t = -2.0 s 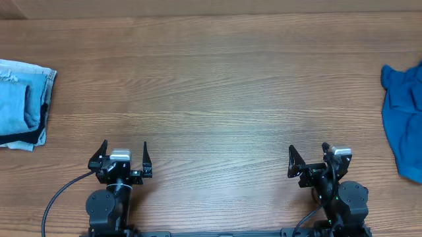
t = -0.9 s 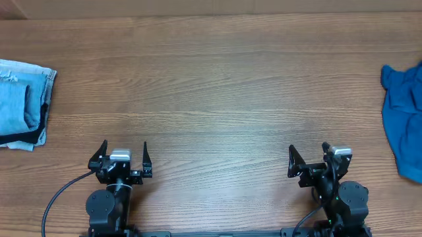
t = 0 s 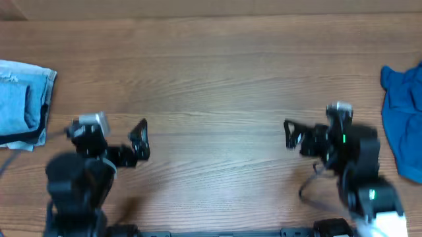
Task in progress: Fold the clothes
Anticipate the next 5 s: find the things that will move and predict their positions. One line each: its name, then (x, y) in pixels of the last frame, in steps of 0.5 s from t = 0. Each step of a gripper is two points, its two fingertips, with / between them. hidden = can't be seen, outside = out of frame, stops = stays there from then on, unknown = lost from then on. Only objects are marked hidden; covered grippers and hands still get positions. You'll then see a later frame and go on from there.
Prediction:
dark blue shirt: (409, 120) (409, 120) (409, 120) (409, 120) (407, 117) (365, 79) (278, 96) (277, 96) (273, 99) (266, 103) (266, 103)
robot's left gripper: (106, 124)/(142, 122) (123, 82)/(155, 76) (151, 77)/(186, 82) (154, 80)/(188, 85) (156, 82)/(189, 87) (157, 80)/(190, 85) (158, 81)/(191, 85) (154, 87)/(187, 90) (150, 96)/(182, 94) (155, 92)/(187, 91) (192, 120)/(218, 131)
robot's right gripper: (285, 125)/(315, 126) (344, 61)/(369, 84) (407, 83)/(421, 109) outside (417, 143)/(417, 143) (322, 45)/(322, 45) (236, 64)/(236, 64) (226, 80)/(226, 80) (210, 78)/(215, 77) (302, 64)/(328, 74) (309, 97)/(333, 114)

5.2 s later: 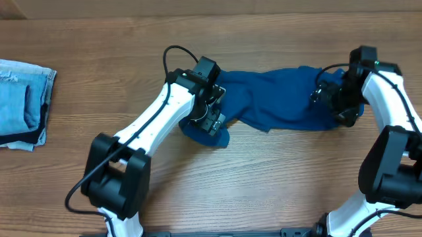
dark blue shirt: (266, 103) (265, 101) (249, 83) (264, 95) (272, 103) (270, 103) (270, 103) (251, 76) (220, 32) (205, 57) (203, 69)
robot's left gripper: (192, 119)/(215, 131) (200, 111)/(201, 111) (164, 60)/(165, 61) (121, 36)/(130, 37) (138, 19)/(148, 20) (176, 63)/(197, 65) (190, 77)/(206, 76) (198, 58)/(198, 58) outside (169, 23)/(169, 23) (166, 60)/(166, 60)
robot's right gripper: (309, 103)/(334, 120) (318, 110)/(318, 110) (359, 78)/(359, 78) (379, 47)/(379, 47) (347, 30)/(354, 35) (328, 51)/(354, 70) (327, 56)/(352, 76) (326, 58)/(352, 77) (325, 61)/(351, 81) (326, 58)/(352, 77) (326, 57)/(352, 77)

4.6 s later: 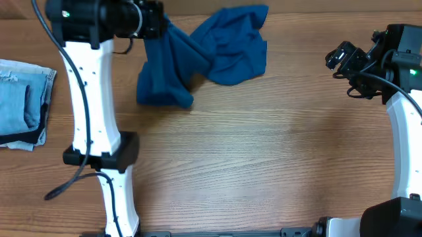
dark blue shirt: (205, 57) (203, 72) (201, 86) (200, 91) (200, 95) (199, 98) (199, 98) (199, 98) (199, 98) (219, 109) (251, 132)
robot's left gripper: (166, 24)/(166, 24) (173, 80)/(174, 80) (161, 84)/(187, 90) (167, 70)/(188, 69) (202, 65)/(216, 64) (193, 65)/(211, 63) (211, 65)/(227, 65) (213, 60)/(229, 61) (213, 66)/(216, 66) (252, 73)/(252, 73) (296, 149)/(299, 153)
robot's right gripper: (326, 57)/(352, 77) (327, 56)/(352, 76) (328, 52)/(353, 71) (258, 69)/(281, 72) (261, 79)/(286, 82) (292, 57)/(325, 61) (290, 60)/(322, 65) (288, 63)/(319, 68) (287, 64)/(318, 70) (334, 45)/(369, 56) (342, 41)/(378, 54)

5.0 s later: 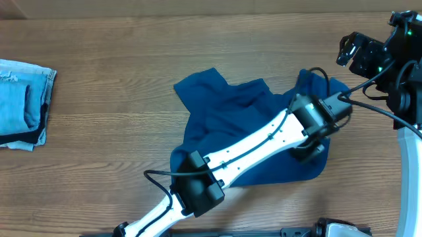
dark blue shirt: (251, 132) (251, 133) (251, 133) (251, 133) (213, 97) (192, 78) stops
robot's left gripper: (296, 149)/(299, 153) (200, 73)/(218, 80) (210, 102)/(210, 102) (231, 108)/(231, 108) (180, 61)/(180, 61) (142, 55)/(151, 53) (164, 67)/(169, 65) (119, 57)/(138, 55) (151, 98)/(167, 92) (142, 100)/(154, 94) (158, 99)/(172, 95)
robot's right gripper: (342, 41)/(378, 54) (305, 67)/(333, 80) (269, 87)/(296, 95) (273, 85)/(300, 94) (273, 86)/(300, 95) (266, 78)/(293, 84) (267, 82)/(294, 89) stops

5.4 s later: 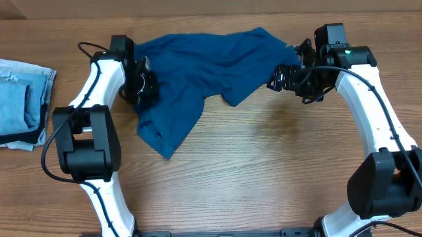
dark blue shirt: (191, 78) (192, 82) (195, 89) (195, 91) (196, 93) (196, 93) (212, 108) (220, 117) (223, 121) (207, 109) (195, 101)
robot's left gripper: (158, 98)/(159, 97) (231, 133)/(231, 133) (214, 166)/(214, 166) (235, 163)/(237, 165) (181, 98)/(202, 98) (209, 108)/(214, 108) (267, 143)/(267, 143) (239, 154)/(246, 159) (211, 132)/(211, 132) (173, 110)/(173, 110) (127, 79)/(127, 79)
robot's right gripper: (268, 87)/(295, 93) (296, 75)/(324, 86) (298, 73)/(325, 84) (298, 69)/(325, 80) (298, 71)/(325, 81) (298, 72)/(325, 83) (317, 67)/(345, 79) (319, 66)/(346, 79) (318, 67)/(344, 80) (318, 68)/(344, 81) (292, 66)/(318, 76)

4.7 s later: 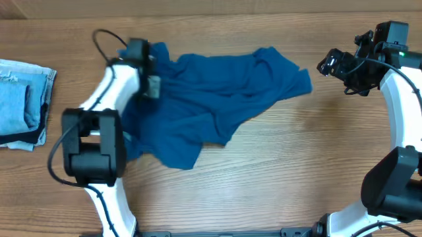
dark blue shirt: (196, 101) (193, 101) (193, 101) (193, 101) (193, 101) (201, 103) (204, 105) (206, 107) (212, 108) (216, 108) (216, 108)
robot's left gripper: (148, 96)/(148, 96) (148, 92)/(148, 92) (178, 127)/(178, 127) (178, 127)/(178, 127) (178, 127)/(178, 127) (178, 126)/(178, 126) (176, 128)/(178, 128) (176, 111)/(179, 112) (177, 111)/(180, 111) (186, 120)/(189, 121) (220, 123)/(233, 137)
robot's right gripper: (318, 68)/(344, 81) (283, 79)/(307, 89) (277, 80)/(292, 88) (276, 78)/(290, 86) (279, 90)/(281, 91) (314, 113)/(315, 113) (324, 91)/(348, 106) (317, 120)/(333, 131) (350, 122)/(350, 122) (369, 118)/(369, 118) (368, 115)/(368, 115)

